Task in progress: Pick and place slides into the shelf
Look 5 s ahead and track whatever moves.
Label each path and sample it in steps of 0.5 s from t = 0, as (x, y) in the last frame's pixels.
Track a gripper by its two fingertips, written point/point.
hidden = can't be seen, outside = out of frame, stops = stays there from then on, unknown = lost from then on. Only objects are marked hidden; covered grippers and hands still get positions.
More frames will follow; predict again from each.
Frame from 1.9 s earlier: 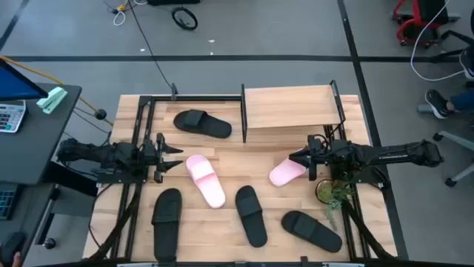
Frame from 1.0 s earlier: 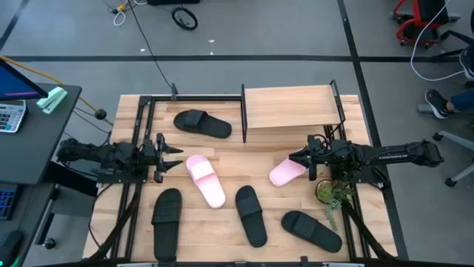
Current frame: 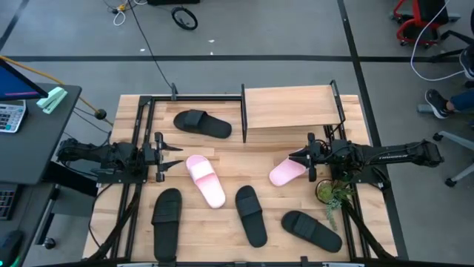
pink slide sandal: (205, 181) (205, 181) (205, 181) (205, 181) (205, 181) (205, 181) (207, 183) (208, 184) (208, 183) (209, 178) (244, 132)
robot's left gripper: (183, 150)/(183, 161) (182, 149)/(182, 159) (181, 146)/(181, 157) (180, 136)/(182, 147) (195, 134)/(199, 143) (203, 161)/(206, 170) (207, 166)/(209, 175) (206, 172)/(207, 181) (204, 168)/(205, 178) (206, 169)/(206, 169) (242, 114)/(242, 115)
robot's right gripper: (289, 158)/(289, 155) (289, 156)/(289, 154) (290, 151)/(290, 149) (291, 146)/(291, 143) (295, 130)/(296, 126) (294, 125)/(296, 120) (291, 130)/(293, 126) (291, 133)/(293, 129) (291, 146)/(293, 142) (293, 148)/(295, 145) (297, 153)/(299, 152)

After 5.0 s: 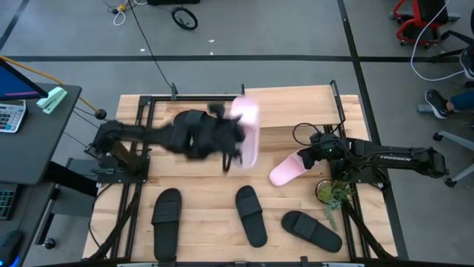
pink slide sandal: (244, 132) (264, 93) (280, 94) (287, 104) (285, 107) (282, 111) stops
robot's left gripper: (242, 114)/(242, 115) (265, 80)/(266, 81) (278, 80)/(278, 80) (286, 91)/(286, 91) (283, 94)/(283, 95) (280, 96)/(282, 101) (283, 98)/(285, 110) (264, 96)/(267, 111) (194, 98)/(201, 113) (179, 98)/(188, 113) (164, 115)/(173, 127)
robot's right gripper: (297, 153)/(299, 152) (291, 160)/(292, 157) (295, 182)/(293, 178) (302, 193)/(299, 188) (303, 195)/(300, 190) (303, 195)/(300, 190) (303, 195)/(300, 190) (303, 195)/(300, 190) (296, 177)/(295, 171) (272, 157)/(272, 151) (251, 161)/(251, 156)

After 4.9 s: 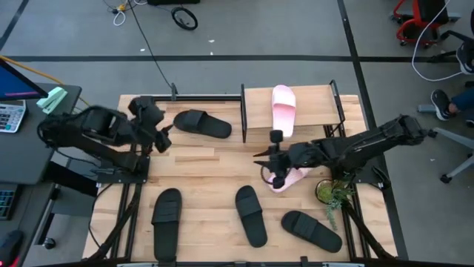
pink slide sandal: (283, 112) (283, 112) (283, 112) (283, 112) (283, 112) (285, 112) (298, 113) (311, 113) (321, 112) (329, 111) (328, 111)
robot's left gripper: (165, 112)/(174, 124) (159, 119)/(167, 130) (160, 120)/(168, 131) stops
robot's right gripper: (253, 162)/(253, 156) (271, 157)/(272, 148) (277, 143)/(279, 135) (280, 141)/(282, 133) (280, 139)/(282, 130) (281, 135)/(282, 132) (297, 130)/(298, 127) (308, 128)/(309, 126) (320, 127)/(322, 125) (326, 126)/(328, 123) (323, 134)/(331, 124)

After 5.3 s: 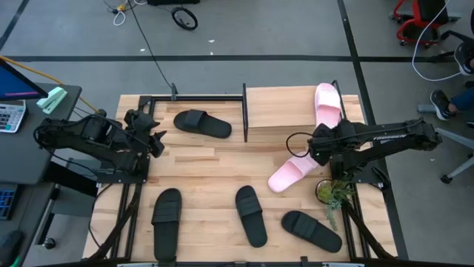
robot's left gripper: (160, 124)/(167, 131) (160, 124)/(167, 131) (160, 124)/(167, 132) (160, 124)/(167, 132) (160, 124)/(167, 132) (160, 124)/(167, 132) (162, 124)/(168, 131) (175, 130)/(180, 138) (231, 150)/(231, 158) (262, 177)/(259, 185) (271, 182)/(266, 191)
robot's right gripper: (324, 145)/(331, 137) (320, 138)/(325, 132) (318, 155)/(319, 153) (327, 159)/(327, 159) (326, 142)/(326, 142) (329, 134)/(329, 134) (312, 146)/(312, 146) (287, 138)/(288, 138) stops

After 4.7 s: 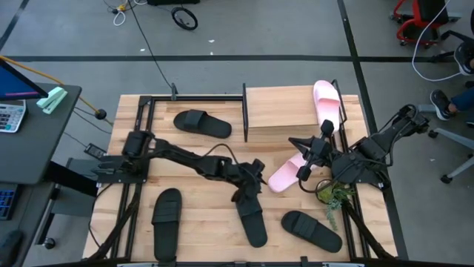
pink slide sandal: (293, 171) (293, 171) (293, 171) (293, 171) (290, 171) (283, 171) (278, 159) (277, 131) (286, 120) (296, 115) (300, 109)
black slide sandal: (251, 216) (251, 216) (251, 216) (252, 217) (253, 219) (255, 224) stops
robot's left gripper: (266, 184)/(261, 192) (274, 181)/(269, 190) (282, 188)/(277, 196) (275, 183)/(271, 191) (274, 186)/(273, 188) (273, 189)/(273, 190) (271, 182)/(271, 183) (278, 149)/(278, 150) (291, 140)/(291, 141) (297, 141)/(297, 141) (303, 131)/(303, 131)

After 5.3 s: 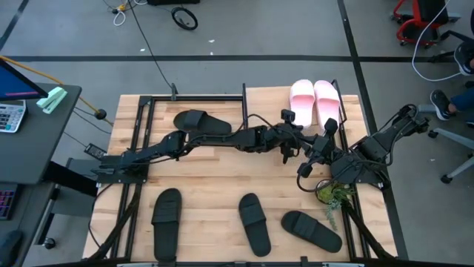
robot's left gripper: (302, 127)/(302, 127) (304, 128)/(303, 130) (306, 122)/(306, 127) (261, 136)/(261, 138) (217, 114)/(218, 115) (187, 132)/(187, 133) (218, 183)/(218, 184) (221, 176)/(221, 178) (210, 165)/(210, 165) (210, 160)/(210, 161) (220, 153)/(220, 154)
robot's right gripper: (292, 136)/(293, 135) (292, 136)/(293, 135) (292, 136)/(293, 135) (294, 145)/(294, 145) (298, 157)/(298, 157) (298, 157)/(298, 156) (297, 157)/(298, 156) (276, 189)/(276, 188) (263, 198)/(263, 197) (281, 205)/(281, 199) (304, 234)/(310, 232)

